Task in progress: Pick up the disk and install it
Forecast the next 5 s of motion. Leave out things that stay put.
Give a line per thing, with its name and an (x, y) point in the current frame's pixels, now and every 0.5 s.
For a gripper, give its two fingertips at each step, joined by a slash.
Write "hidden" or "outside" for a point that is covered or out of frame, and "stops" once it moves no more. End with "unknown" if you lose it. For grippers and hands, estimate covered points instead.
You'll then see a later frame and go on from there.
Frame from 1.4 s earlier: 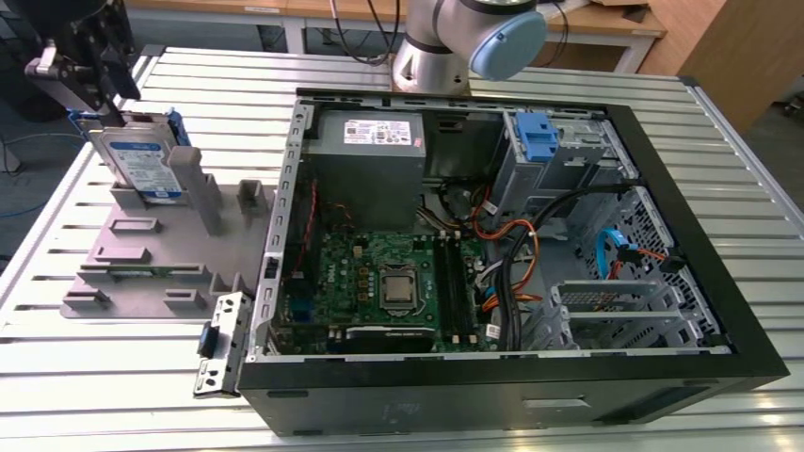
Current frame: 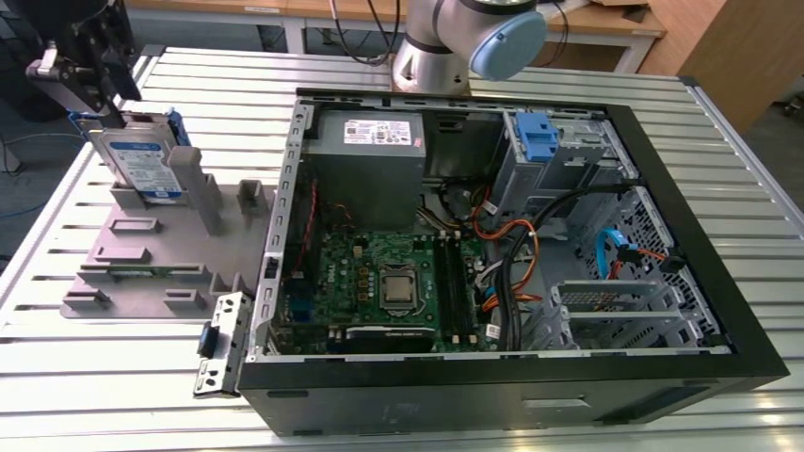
black robot gripper: (114, 127)/(131, 99) (116, 131)/(132, 103) (117, 134)/(132, 107) (120, 140)/(134, 115) (122, 143)/(136, 120) stops

